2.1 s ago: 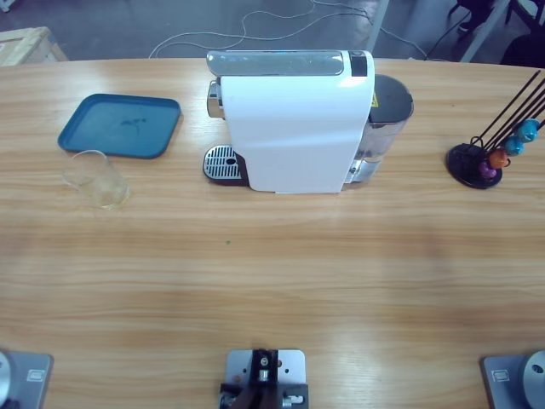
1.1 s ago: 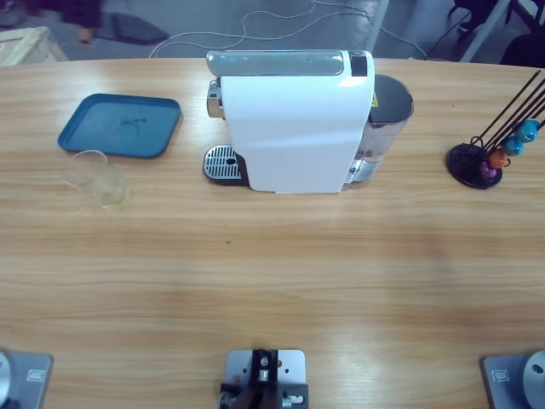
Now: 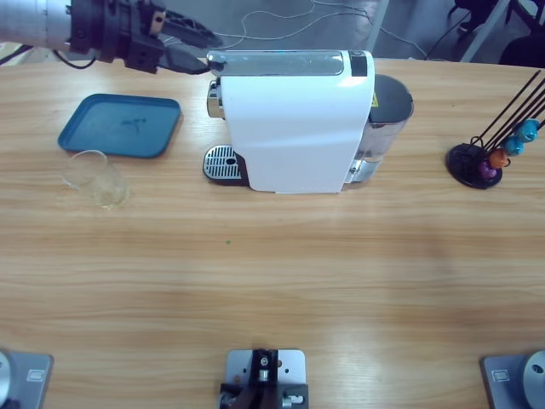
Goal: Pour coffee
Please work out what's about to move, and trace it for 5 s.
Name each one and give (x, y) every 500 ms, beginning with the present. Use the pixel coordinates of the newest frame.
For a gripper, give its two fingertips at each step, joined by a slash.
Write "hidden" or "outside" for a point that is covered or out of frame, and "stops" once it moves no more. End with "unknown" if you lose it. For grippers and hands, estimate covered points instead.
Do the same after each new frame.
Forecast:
silver coffee machine lid: (275, 63) (275, 63) (337, 29) stops
left gripper: (211, 68)/(223, 43) (210, 63)/(218, 55) outside (97, 94)/(65, 41) (106, 135)/(59, 58) (110, 139)/(63, 65) (114, 143)/(67, 72) (115, 148)/(68, 79) (104, 153)/(57, 86) (93, 158)/(46, 92) (82, 161)/(34, 98)
right gripper: outside outside outside outside (523, 136)/(542, 119) (518, 134)/(535, 117) (514, 131)/(529, 114) (507, 120)/(520, 104) (490, 78)/(500, 64) (474, 36)/(480, 24) (404, 15)/(407, 4)

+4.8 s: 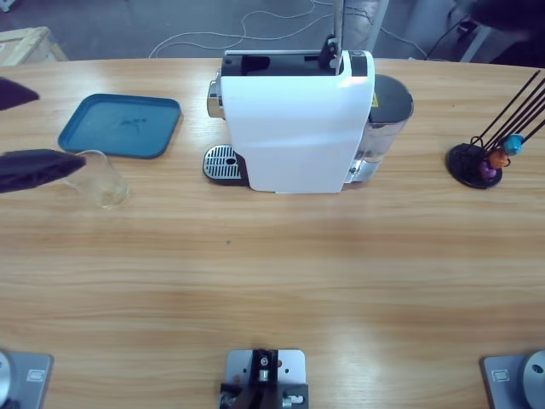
silver coffee machine lid: (337, 29) (337, 29) (337, 29) (337, 29) (337, 29) (337, 29) (337, 29) (335, 29) (321, 29) (272, 52) (275, 63)
blue coffee capsule: hidden hidden (229, 31) (248, 47) (250, 55) hidden hidden hidden hidden hidden hidden
left gripper: (87, 161)/(40, 96) (74, 162)/(26, 102) (71, 162)/(23, 105) (78, 161)/(31, 105) (78, 161)/(31, 105) (80, 165)/(33, 110) (81, 170)/(35, 112) (77, 170)/(33, 112) (73, 169)/(29, 110) (59, 164)/(14, 104) (57, 160)/(13, 107)
right gripper: (464, 10)/(468, 0) (314, 23)/(314, 9) (230, 44)/(229, 27) (247, 62)/(250, 45) (248, 69)/(250, 52) (247, 79)/(257, 41) (238, 46)/(250, 0) outside outside (239, 48)/(243, 29) (215, 154)/(234, 149)

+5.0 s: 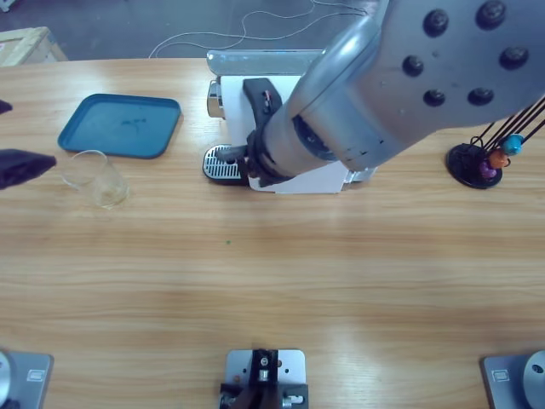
clear glass cup: (96, 179) (96, 179) (94, 179) (89, 180) (107, 173) (158, 155) (192, 144) (201, 144) (209, 144) stops
left gripper: (57, 160)/(13, 107) (69, 166)/(40, 143) (83, 172)/(62, 166) (100, 178)/(77, 171) (128, 177)/(107, 165) (175, 167)/(158, 142) (197, 158)/(180, 124) (183, 151)/(159, 116) (169, 144)/(137, 107) (160, 148)/(123, 114) (155, 160)/(114, 130)
right gripper: (215, 154)/(234, 149) (375, 207)/(410, 155) (471, 248)/(517, 170) (475, 269)/(518, 199) (485, 278)/(525, 214) (507, 269)/(537, 207) (519, 263)/(543, 203) outside outside outside outside

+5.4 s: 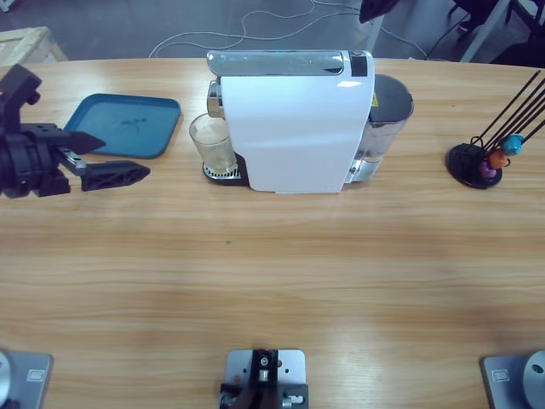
left gripper: (151, 170)/(106, 143) (155, 171)/(111, 144) (159, 171)/(116, 145) (161, 172)/(118, 146) (162, 172)/(118, 146) (158, 168)/(114, 142) (154, 169)/(110, 143) (152, 179)/(109, 151) (148, 187)/(107, 156) (144, 195)/(105, 160) (142, 198)/(104, 162)
right gripper: (361, 22)/(417, 0) (359, 34)/(414, 9) (358, 46)/(412, 17) (356, 40)/(414, 14) (355, 22)/(419, 4) (355, 31)/(419, 13) (372, 60)/(441, 38) (408, 97)/(482, 70) (431, 138)/(496, 105) (455, 180)/(509, 139) (464, 197)/(514, 154)

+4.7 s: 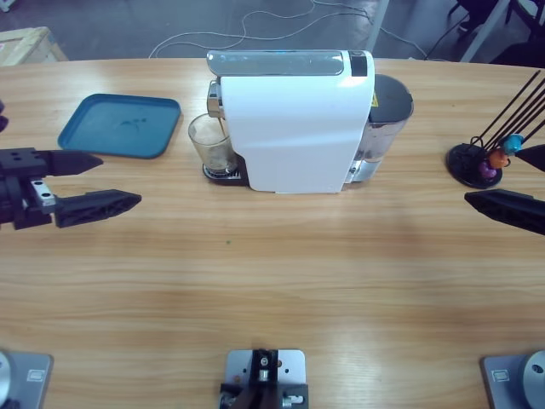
left gripper: (142, 198)/(104, 162) (142, 198)/(104, 162) (142, 198)/(104, 162) (129, 197)/(92, 158) (119, 199)/(82, 155) (153, 159)/(123, 118) (202, 152)/(182, 112) (217, 148)/(201, 109) (221, 147)/(204, 108) (224, 146)/(206, 108) (226, 144)/(207, 108)
right gripper: (464, 197)/(514, 153) (464, 197)/(514, 154) (464, 197)/(514, 154) (463, 199)/(513, 155) (457, 204)/(507, 159) (425, 222)/(472, 180) (408, 235)/(450, 194) (403, 241)/(444, 200) (400, 244)/(441, 203) (397, 246)/(437, 205) (395, 248)/(434, 207)

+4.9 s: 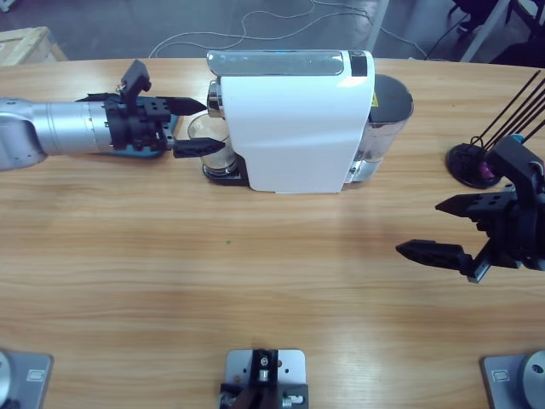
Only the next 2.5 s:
clear glass cup: (213, 144) (213, 143) (194, 141) (134, 120) (110, 111) (109, 109)
left gripper: (226, 145)/(207, 107) (226, 142)/(208, 110) (207, 141)/(190, 111) (147, 110)/(123, 96) (107, 93)/(82, 85) (82, 85)/(57, 78)
right gripper: (395, 248)/(434, 207) (395, 248)/(434, 207) (395, 248)/(434, 207) (410, 248)/(451, 205) (421, 244)/(462, 201) (427, 238)/(471, 195)

